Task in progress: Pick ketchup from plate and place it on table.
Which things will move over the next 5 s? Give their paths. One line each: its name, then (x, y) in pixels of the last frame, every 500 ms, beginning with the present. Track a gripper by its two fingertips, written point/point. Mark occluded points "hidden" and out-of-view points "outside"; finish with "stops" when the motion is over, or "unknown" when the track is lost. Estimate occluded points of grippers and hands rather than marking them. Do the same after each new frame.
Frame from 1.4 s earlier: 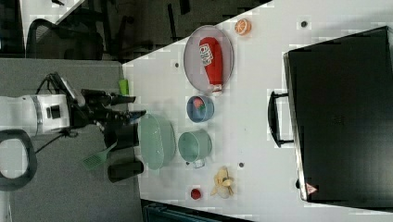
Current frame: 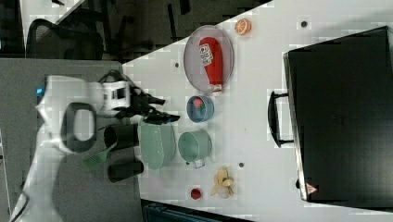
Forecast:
red ketchup bottle: (212, 63) (212, 63) (212, 63) (212, 63) (213, 62) (209, 62) (190, 67) (170, 71) (167, 84) (199, 113) (225, 125)
black two-finger gripper: (165, 102)/(179, 117) (181, 90)/(192, 100) (197, 78)/(205, 83) (207, 70)/(214, 72) (213, 64)/(220, 66) (213, 61)/(222, 62) (194, 66)/(204, 67) (175, 71)/(185, 72) (172, 84)/(183, 86) (203, 114)/(214, 116) (226, 127)/(234, 131)

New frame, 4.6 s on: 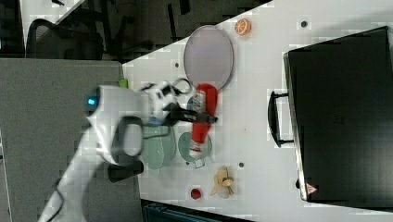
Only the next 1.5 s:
red ketchup bottle: (203, 117) (227, 126) (242, 132) (241, 131)
black two-finger gripper: (207, 117)/(217, 120) (228, 128)/(237, 132) (221, 126)/(230, 134) (169, 103)/(186, 118)

